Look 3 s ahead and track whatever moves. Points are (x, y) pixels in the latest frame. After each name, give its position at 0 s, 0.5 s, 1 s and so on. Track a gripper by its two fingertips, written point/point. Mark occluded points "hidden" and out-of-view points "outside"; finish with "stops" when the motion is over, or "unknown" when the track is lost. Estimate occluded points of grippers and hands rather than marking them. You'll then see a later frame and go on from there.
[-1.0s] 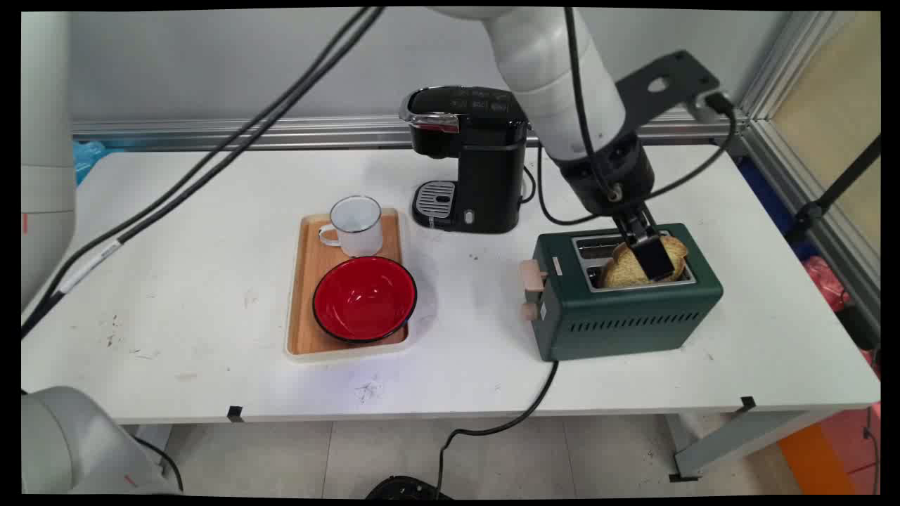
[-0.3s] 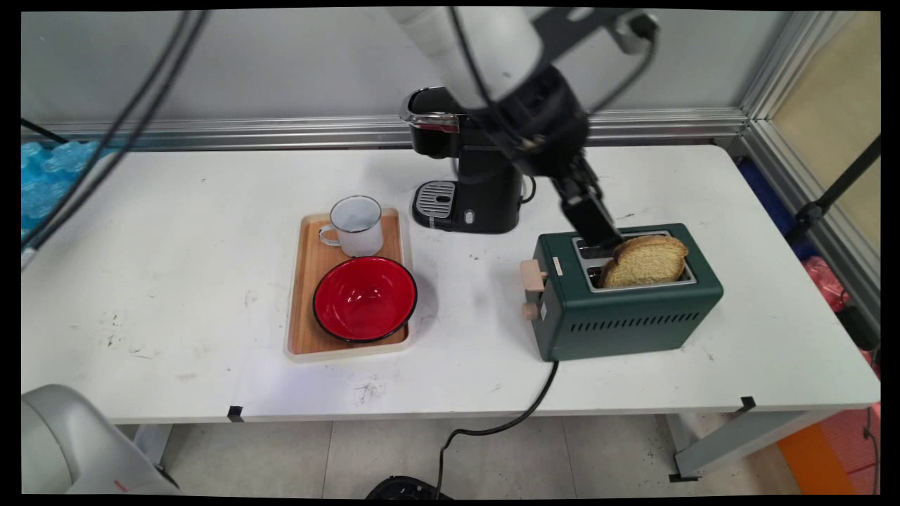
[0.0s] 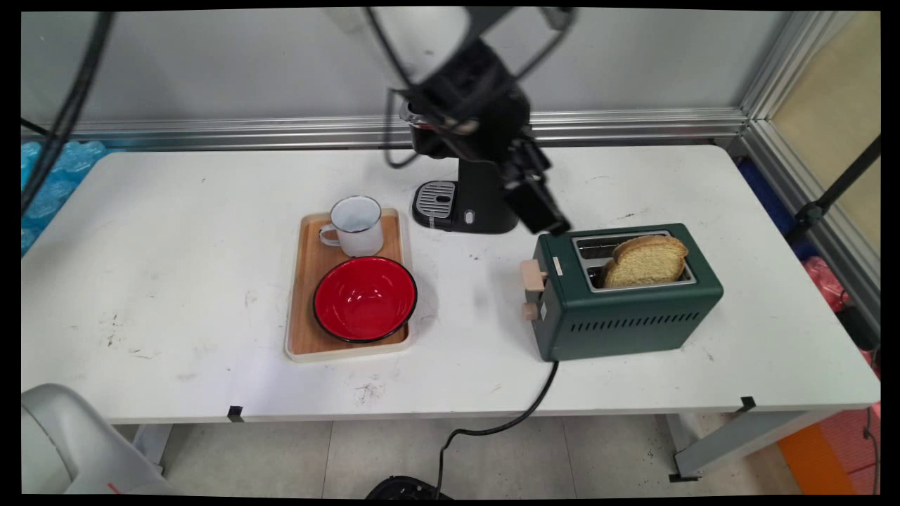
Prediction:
robot gripper: (560, 233)/(543, 228) (491, 230)/(472, 226) (499, 240)/(481, 240) (525, 260)/(507, 262) (535, 271)/(520, 274) (532, 275)/(523, 281) (532, 281)/(523, 287)

